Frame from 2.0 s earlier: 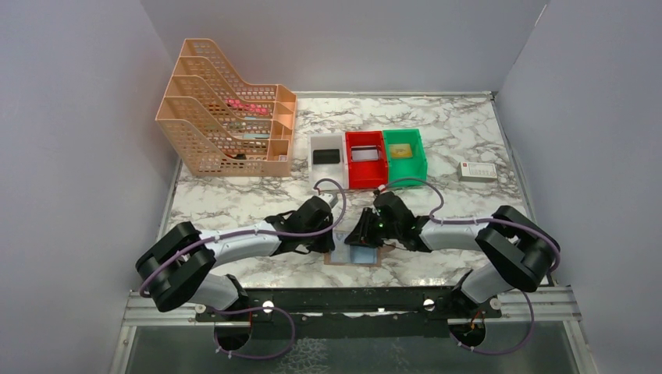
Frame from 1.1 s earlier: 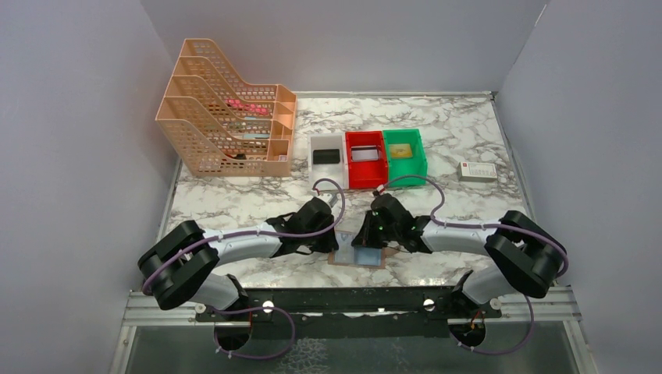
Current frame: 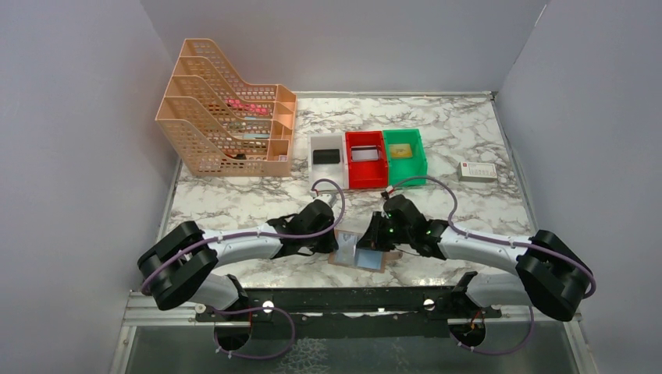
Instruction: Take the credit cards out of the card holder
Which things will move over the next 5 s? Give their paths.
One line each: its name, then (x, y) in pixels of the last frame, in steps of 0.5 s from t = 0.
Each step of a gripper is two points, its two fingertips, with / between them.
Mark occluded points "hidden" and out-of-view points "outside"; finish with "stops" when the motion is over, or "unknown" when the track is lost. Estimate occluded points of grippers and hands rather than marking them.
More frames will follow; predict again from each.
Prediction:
brown card holder with blue sleeves: (358, 251) (354, 249) (354, 251) (353, 250) (352, 250) stops
robot's left gripper: (336, 246)/(336, 246) (333, 248)/(333, 248) (334, 248)/(334, 248) (333, 248)/(333, 248) (331, 248)/(331, 248) (323, 250)/(329, 250) (294, 242)/(308, 240) (285, 242)/(298, 238) (308, 240)/(322, 239) (324, 252)/(331, 252) (326, 252)/(333, 252)
robot's right gripper: (357, 246)/(359, 246) (350, 251)/(356, 252) (347, 251)/(351, 251) (351, 252)/(351, 252) (353, 248)/(355, 249) (340, 244)/(348, 243) (333, 251)/(346, 247) (335, 247)/(336, 247) (341, 246)/(344, 245) stops

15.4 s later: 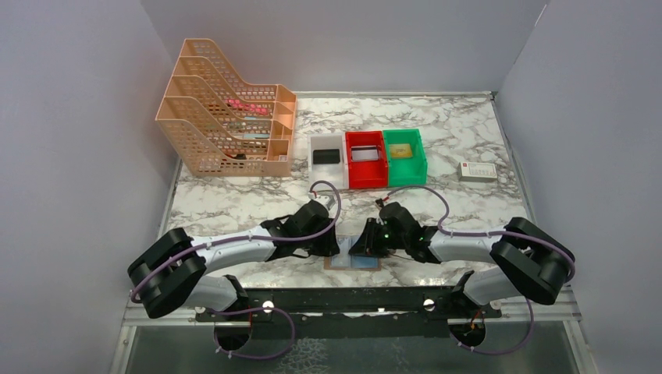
robot's right gripper: (350, 252)/(353, 253) (348, 252)/(352, 253) (349, 251)/(353, 252) (349, 250)/(353, 252) (350, 250)/(354, 252) (352, 248)/(358, 250) (352, 249)/(359, 251) (353, 249)/(359, 251) (362, 243)/(371, 245) (357, 246)/(366, 248) (351, 249)/(359, 250)

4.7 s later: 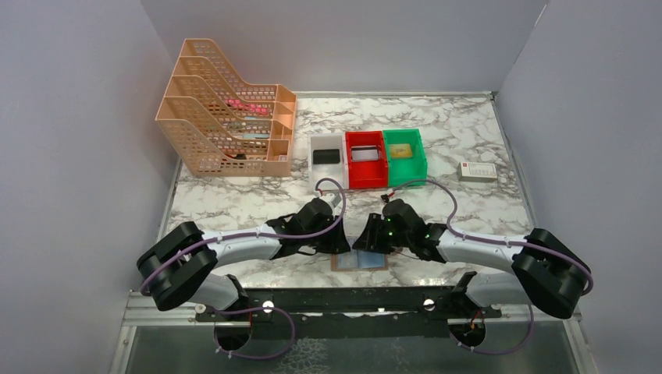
brown card holder with blue sleeves: (359, 253) (359, 253) (360, 253) (359, 255) (358, 255) (357, 255) (354, 255) (351, 254) (351, 254) (348, 253) (343, 252)
robot's left gripper: (341, 247)/(349, 248) (338, 249)/(346, 250) (340, 251)/(341, 251) (341, 250)/(341, 250) (339, 249)/(339, 249) (338, 249)/(338, 249) (339, 250)/(340, 251) (325, 244)/(335, 245) (321, 251)/(334, 252) (291, 234)/(304, 231) (289, 236)/(302, 232)
robot's right gripper: (353, 246)/(362, 248) (350, 250)/(357, 251) (351, 250)/(356, 252) (355, 253)/(355, 253) (357, 249)/(357, 249) (356, 252)/(362, 254) (348, 252)/(351, 253) (340, 250)/(343, 251) (344, 248)/(351, 249) (334, 247)/(349, 244) (332, 245)/(336, 245)

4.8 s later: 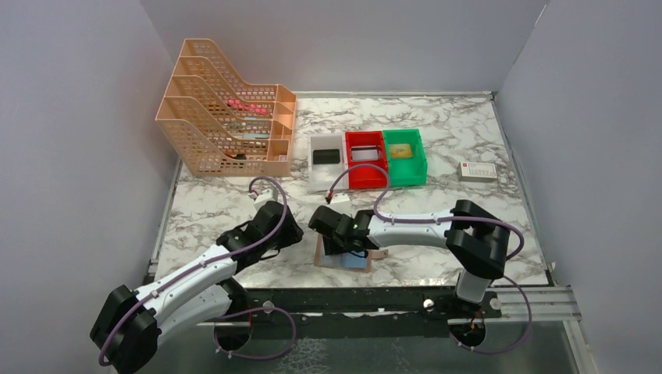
robot's left gripper: (289, 235)/(301, 231) (291, 237)/(303, 233) (290, 236)/(304, 232) (302, 250)/(314, 247) (307, 250)/(318, 249) (321, 246)/(333, 245) (331, 246)/(341, 245) (338, 243)/(342, 242) (342, 241)/(344, 241) (340, 246)/(340, 246) (340, 246)/(342, 246)
robot's right gripper: (330, 248)/(341, 246) (334, 244)/(334, 244) (327, 247)/(342, 240) (320, 246)/(328, 238) (326, 240)/(334, 233) (351, 244)/(357, 243) (348, 242)/(354, 242) (346, 242)/(351, 242) (346, 247)/(351, 247) stops

